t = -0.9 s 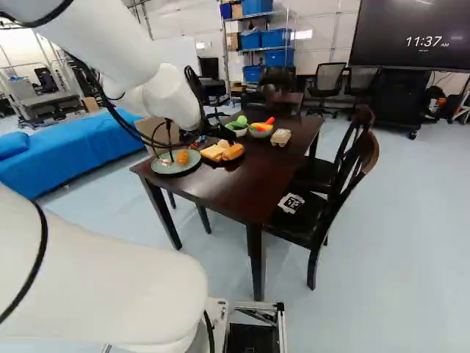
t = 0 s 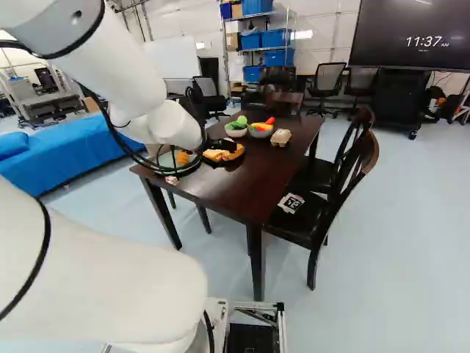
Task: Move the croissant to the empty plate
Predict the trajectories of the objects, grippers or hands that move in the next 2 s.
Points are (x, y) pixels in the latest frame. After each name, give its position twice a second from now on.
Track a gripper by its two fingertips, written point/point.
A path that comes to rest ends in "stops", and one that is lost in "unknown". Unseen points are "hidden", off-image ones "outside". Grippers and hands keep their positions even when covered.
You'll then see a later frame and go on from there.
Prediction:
black robot gripper: (236, 148)/(204, 143) (238, 156)/(203, 150) (237, 162)/(201, 155) (236, 167)/(199, 159) (235, 170)/(197, 162)

